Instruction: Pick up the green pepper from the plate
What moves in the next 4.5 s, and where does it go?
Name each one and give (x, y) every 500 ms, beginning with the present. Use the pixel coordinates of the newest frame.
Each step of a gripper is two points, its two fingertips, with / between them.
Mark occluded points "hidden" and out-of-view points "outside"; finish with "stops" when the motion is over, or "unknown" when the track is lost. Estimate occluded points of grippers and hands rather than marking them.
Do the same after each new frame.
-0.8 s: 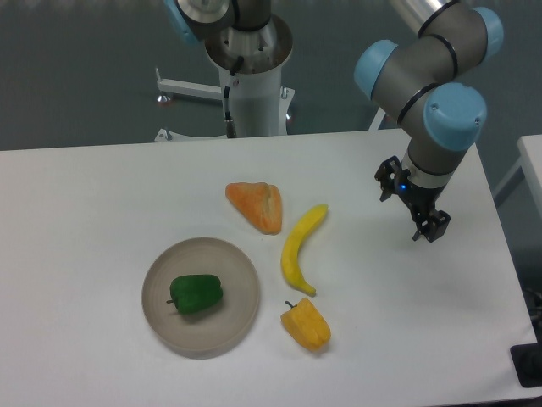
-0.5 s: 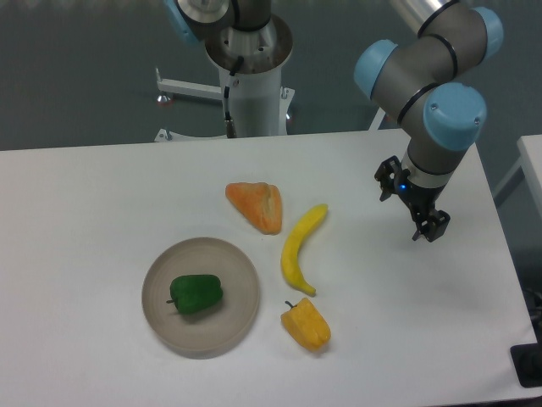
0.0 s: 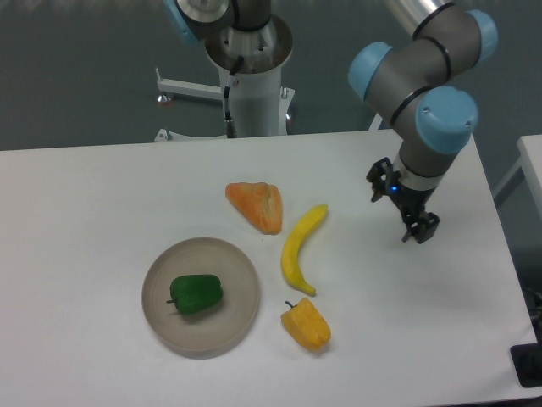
green pepper: (196, 293) (196, 293) (196, 293) (196, 293) (193, 298) (223, 288) (301, 259) (364, 227) (387, 213) (392, 213)
gripper: (409, 236)/(380, 200) (321, 258)/(294, 219) (239, 286)/(211, 251) (221, 305)/(195, 270) (205, 300)/(199, 291) (222, 292)/(220, 290) (315, 262)/(312, 260) (375, 220)/(372, 218) (399, 210)/(397, 208) (402, 212)/(400, 209)

